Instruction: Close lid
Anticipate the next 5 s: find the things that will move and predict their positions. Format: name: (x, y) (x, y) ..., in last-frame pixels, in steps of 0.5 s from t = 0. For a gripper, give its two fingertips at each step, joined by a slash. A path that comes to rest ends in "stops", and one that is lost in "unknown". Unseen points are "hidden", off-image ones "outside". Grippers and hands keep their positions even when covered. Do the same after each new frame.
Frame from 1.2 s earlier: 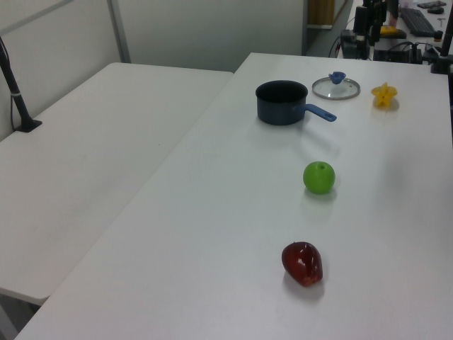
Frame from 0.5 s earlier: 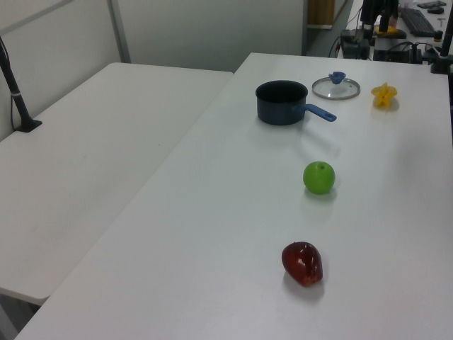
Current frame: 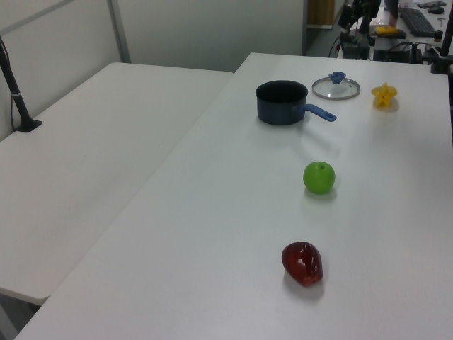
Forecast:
glass lid with blue knob: (336, 87) (336, 87) (336, 87) (336, 87) (336, 87) (336, 85) (332, 79) (316, 64) (295, 75) (283, 88) (282, 89)
gripper: (361, 33)/(343, 40) (353, 50)/(334, 55) (349, 64)/(329, 69) (348, 72)/(329, 77) (346, 75)/(327, 80) (342, 76)/(328, 80) (339, 70)/(325, 74) (322, 53)/(308, 56) (291, 64)/(276, 68) (287, 78)/(272, 83) (285, 76)/(271, 82)

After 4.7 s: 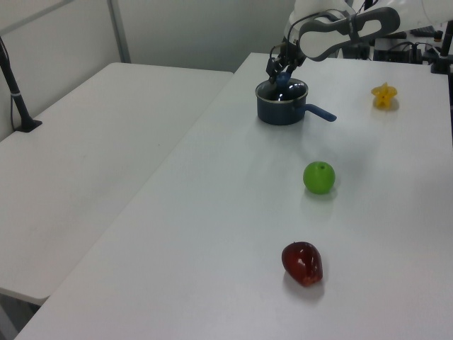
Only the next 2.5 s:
gripper: (286, 77)/(271, 82) (285, 77)/(271, 82) (287, 77)/(271, 83) (289, 63)/(268, 69) (315, 56)/(294, 62) (349, 62)/(333, 72)

